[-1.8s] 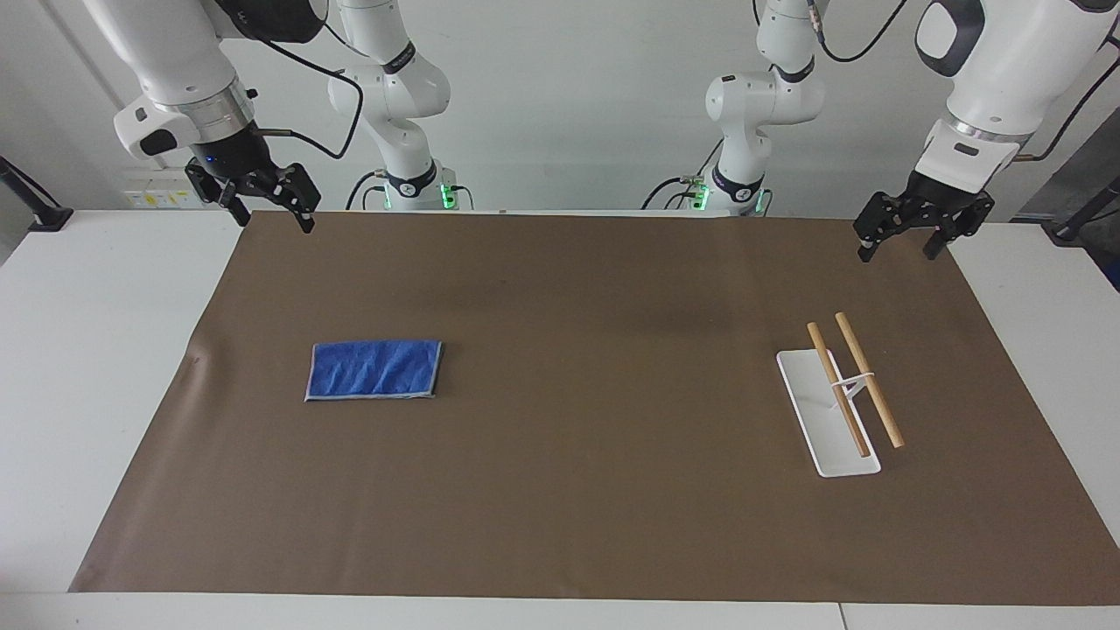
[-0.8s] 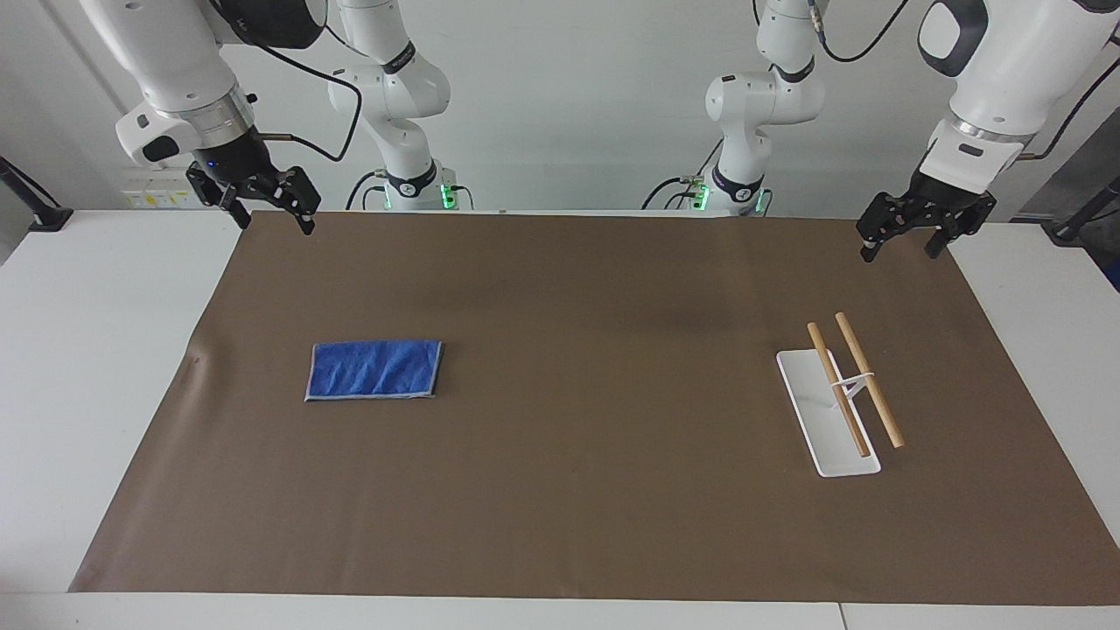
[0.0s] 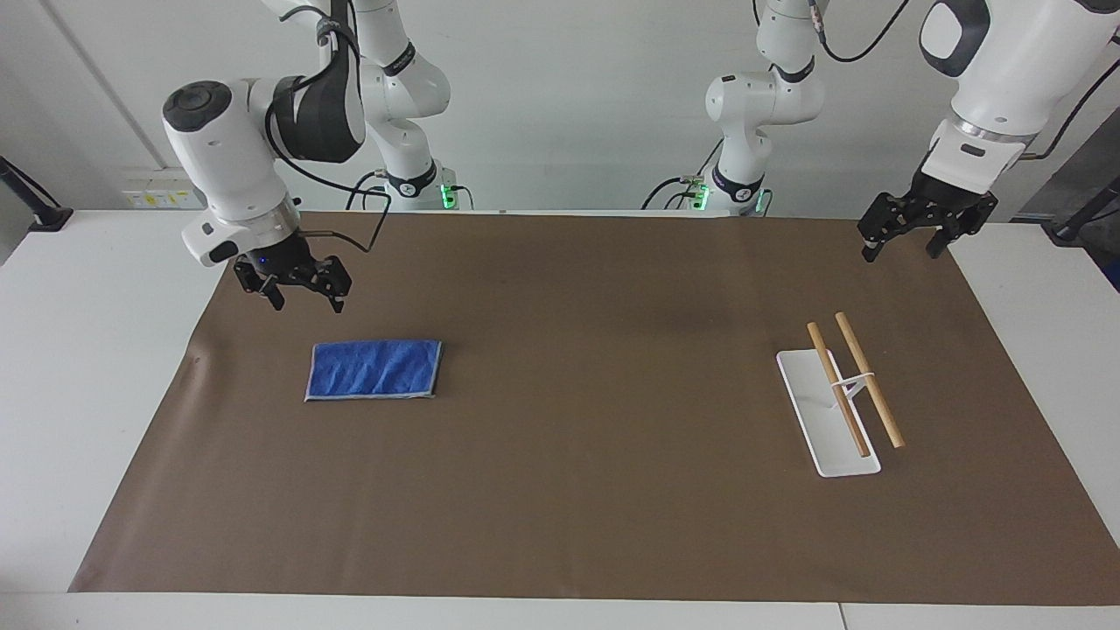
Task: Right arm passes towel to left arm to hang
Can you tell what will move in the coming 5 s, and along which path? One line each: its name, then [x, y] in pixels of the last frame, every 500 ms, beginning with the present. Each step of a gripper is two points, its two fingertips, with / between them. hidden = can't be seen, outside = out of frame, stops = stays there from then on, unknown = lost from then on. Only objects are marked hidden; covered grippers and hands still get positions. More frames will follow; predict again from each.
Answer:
blue towel: [373, 369] [373, 369] [373, 369] [373, 369] [372, 371] [378, 374] [394, 373] [434, 368] [549, 348] [650, 315] [685, 297]
robot's left gripper: [871, 257]/[931, 253] [871, 257]/[931, 252] [871, 257]/[931, 252] [871, 257]/[931, 252] [871, 257]/[931, 252] [871, 257]/[931, 252] [871, 257]/[931, 252] [871, 257]/[931, 252] [870, 257]/[930, 252] [861, 258]/[912, 243] [849, 276]/[882, 250]
robot's right gripper: [280, 304]/[336, 306] [319, 356]/[369, 355] [334, 364]/[381, 361] [331, 370]/[377, 366] [343, 375]/[369, 372] [351, 372]/[358, 371] [384, 361]/[391, 360] [440, 352]/[445, 350] [541, 337]/[544, 336] [645, 293]/[647, 294] [668, 281]/[668, 282]

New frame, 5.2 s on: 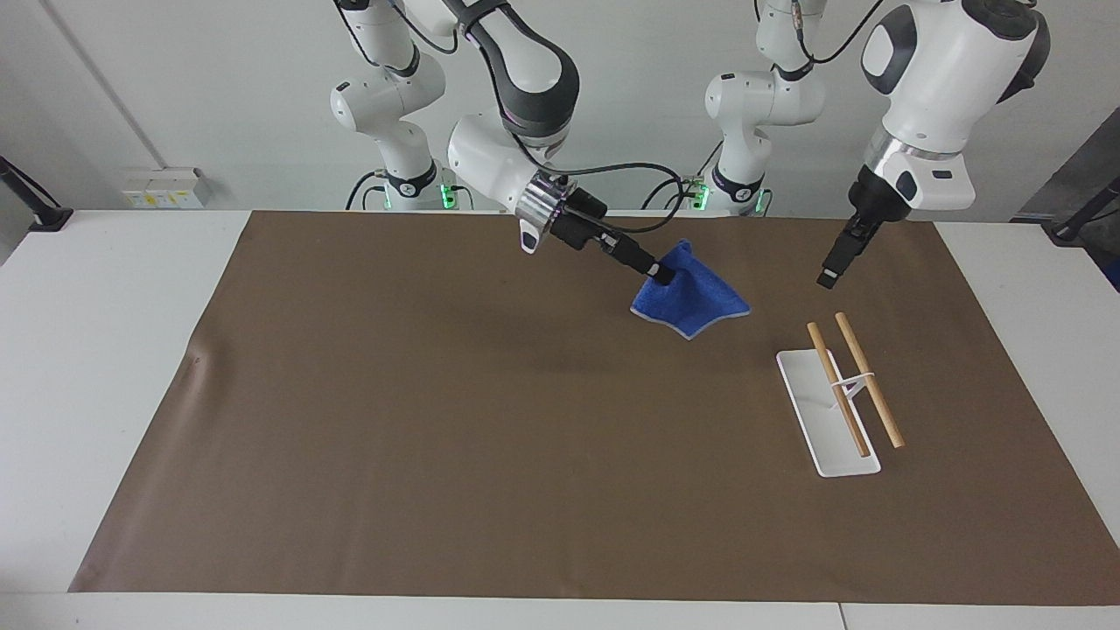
blue towel: [689, 294] [688, 296] [688, 297] [688, 297] [687, 297] [685, 297] [684, 297] [691, 301] [719, 327] [771, 345] [821, 350]
robot's left gripper: [832, 283]/[856, 253] [812, 296]/[816, 264] [762, 311]/[754, 284] [744, 314]/[736, 290] [743, 331]/[735, 309] [732, 341]/[727, 325] [722, 335]/[721, 331] [723, 329]/[724, 328] [780, 340]/[780, 340] [823, 345]/[823, 345] [870, 348]/[869, 347]
robot's right gripper: [670, 280]/[671, 281] [669, 283]/[670, 283] [668, 284]/[669, 285] [669, 283]/[670, 284] [670, 283]/[671, 283] [672, 282]/[673, 282] [672, 282]/[674, 281] [669, 284]/[673, 283] [591, 339]/[625, 321] [477, 388]/[527, 372] [351, 392]/[409, 382]

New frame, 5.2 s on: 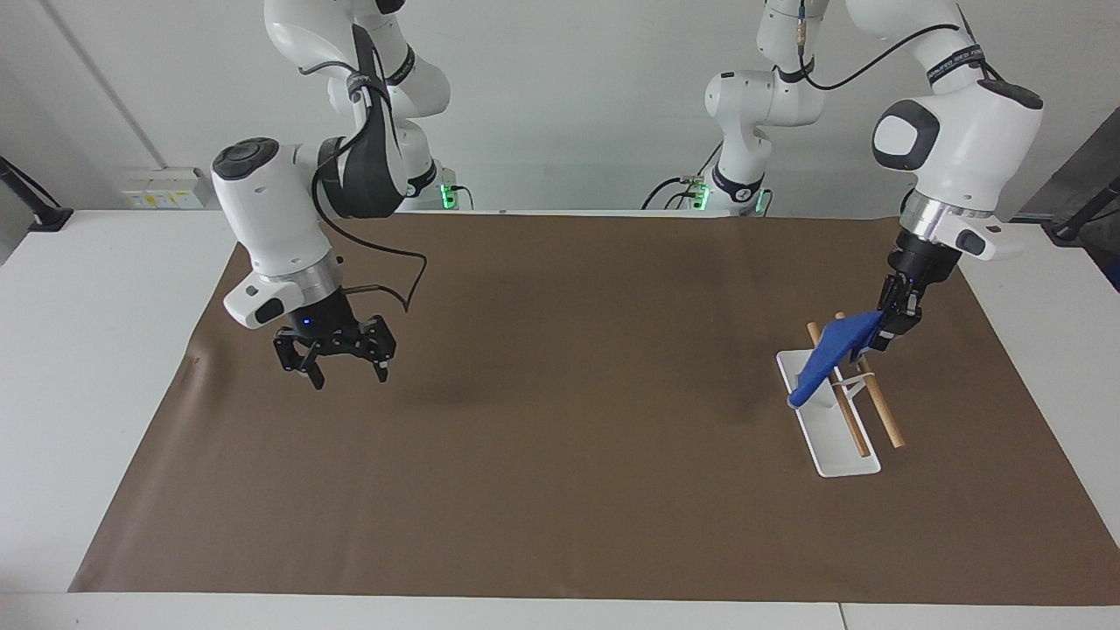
robot's left gripper: [877, 347]/[877, 347] [894, 341]/[894, 340] [915, 331]/[915, 330] [919, 343]/[919, 342] [916, 363]/[916, 362] [926, 377]/[926, 376] [927, 381]/[927, 380] [927, 389]/[939, 370] [944, 390]/[954, 367] [938, 371]/[959, 348] [902, 334]/[933, 316]
robot's right gripper: [324, 385]/[383, 378] [245, 312]/[306, 314] [240, 244]/[301, 248] stops

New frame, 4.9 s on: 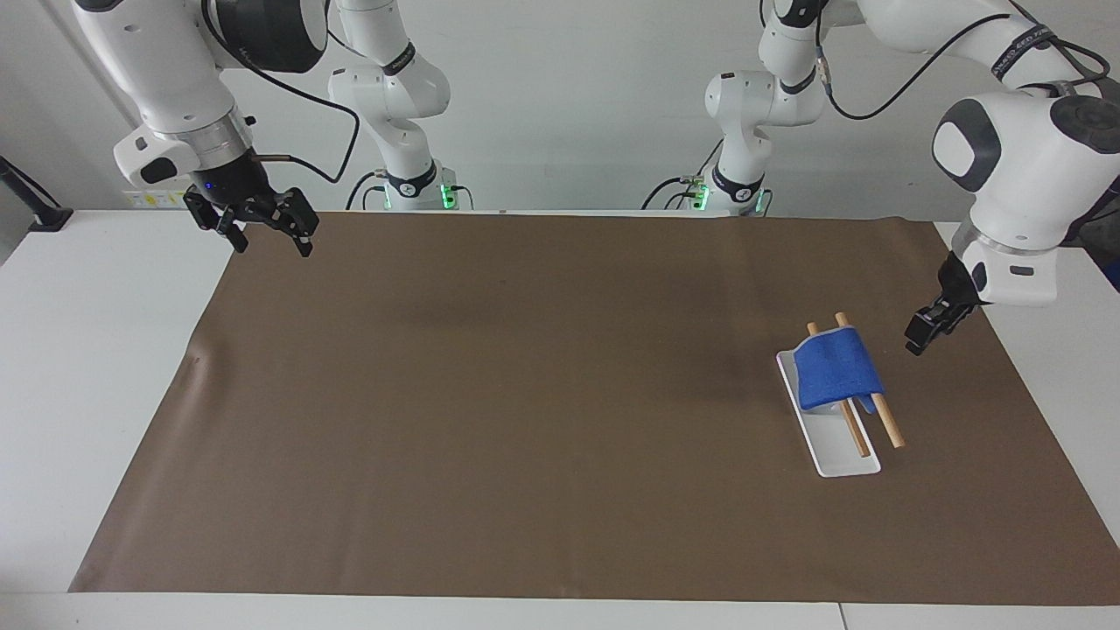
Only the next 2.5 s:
robot's left gripper: [912, 345]/[941, 326] [888, 300]/[924, 286] [878, 255]/[922, 242] [866, 250]/[927, 240] stops

